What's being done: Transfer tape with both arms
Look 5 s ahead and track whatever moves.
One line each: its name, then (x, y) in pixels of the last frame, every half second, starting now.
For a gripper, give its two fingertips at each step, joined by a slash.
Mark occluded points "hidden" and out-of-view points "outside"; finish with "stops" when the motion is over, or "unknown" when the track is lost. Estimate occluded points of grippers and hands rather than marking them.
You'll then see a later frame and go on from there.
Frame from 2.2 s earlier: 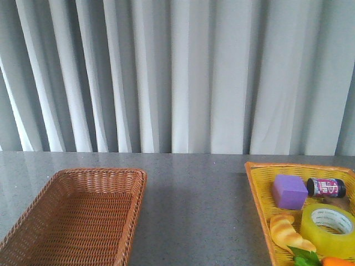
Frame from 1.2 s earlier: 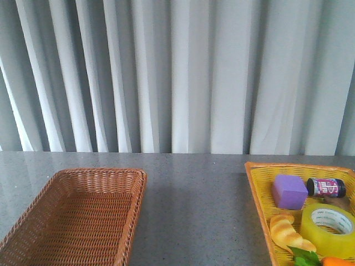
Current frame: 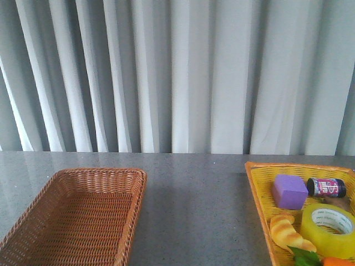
yellow tape roll: (329, 230) (329, 230) (329, 230) (329, 230) (329, 230) (328, 228) (327, 227) (330, 210) (261, 164) (210, 217) (198, 232)
robot's left gripper: outside outside outside outside/(10, 152) outside/(21, 158) outside/(30, 173) (0, 175)/(31, 174) (0, 175)/(31, 174) (0, 175)/(30, 174) (0, 176)/(30, 175) outside/(30, 179)
robot's right gripper: outside outside outside outside outside (345, 220)/outside (343, 230)/outside (351, 217)/outside (281, 141)/(290, 139) (211, 213)/(218, 209) (206, 223)/(219, 216)

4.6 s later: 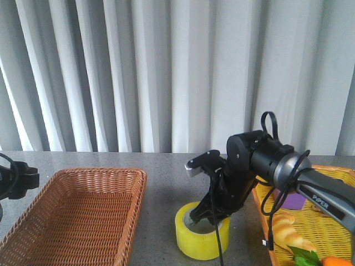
yellow tape roll: (202, 231) (197, 233) (195, 234) (195, 234) (195, 234) (195, 234) (195, 234) (194, 225) (192, 204) (140, 161) (91, 174)
robot's left gripper: (0, 177)/(30, 176) outside/(30, 180) (10, 163)/(40, 163) (41, 143)/(70, 146) (110, 131)/(135, 139) (158, 180)/(179, 189) (165, 208)/(185, 216) (170, 225)/(185, 230) (173, 215)/(181, 218) (131, 138)/(139, 140) (55, 154)/(64, 155)
robot's right gripper: (211, 220)/(218, 216) (204, 224)/(221, 215) (213, 155)/(236, 148) (351, 102)/outside outside outside stops

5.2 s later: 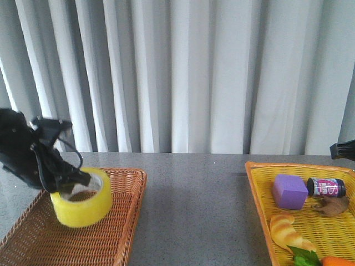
yellow tape roll: (82, 198) (88, 227) stops
robot's left gripper: (62, 188)/(71, 190) (70, 219)/(78, 220) (70, 218)/(79, 219) (66, 196)/(88, 197) (43, 97)/(47, 97) (39, 92)/(39, 92) (39, 92)/(39, 92) outside outside outside outside

